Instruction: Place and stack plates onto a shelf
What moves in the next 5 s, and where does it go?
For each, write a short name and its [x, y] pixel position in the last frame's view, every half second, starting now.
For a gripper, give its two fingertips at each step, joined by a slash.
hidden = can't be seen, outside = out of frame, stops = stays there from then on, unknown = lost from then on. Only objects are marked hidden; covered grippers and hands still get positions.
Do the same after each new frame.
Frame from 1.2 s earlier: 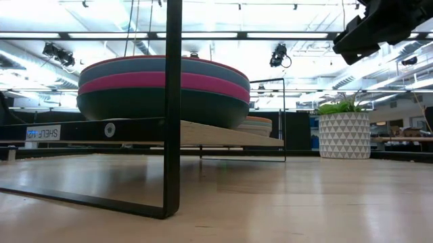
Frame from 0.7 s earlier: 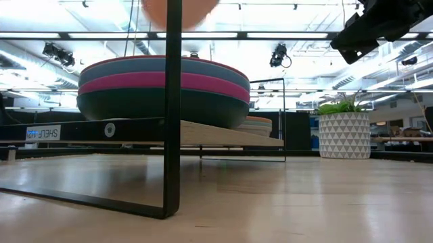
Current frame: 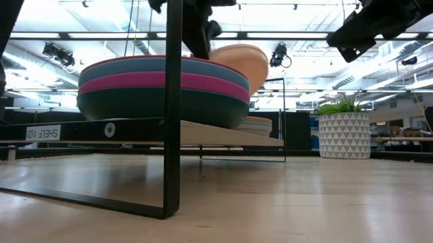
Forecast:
orange plate: [231, 73] [238, 89] [240, 115] [240, 123] [240, 122] [238, 122] [235, 122] stops
robot's left gripper: [207, 65]/[207, 65] [208, 83]/[207, 83] [203, 89]/[198, 89] [222, 91]/[218, 91] [200, 116]/[196, 116] [188, 111]/[185, 113] [193, 102]/[190, 103] [199, 59]/[198, 57] [162, 35]/[162, 35] [130, 56]/[129, 55] [117, 60]/[117, 60]
robot's right gripper: [334, 38]/[329, 43] [336, 34]/[330, 41] [335, 32]/[330, 38] [336, 29]/[331, 36] [337, 27]/[331, 34] [337, 24]/[330, 31] [337, 24]/[331, 31] [337, 8]/[334, 12] [343, 26]/[343, 26] [336, 46]/[336, 47] [336, 55]/[336, 55]

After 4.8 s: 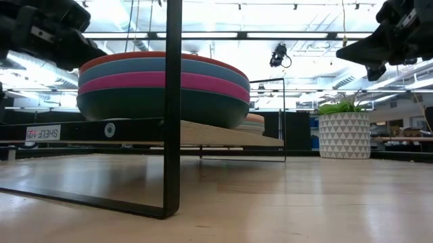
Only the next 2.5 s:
robot's left gripper: [119, 61]/[119, 61] [114, 60]/[113, 60] [113, 49]/[112, 49] stops

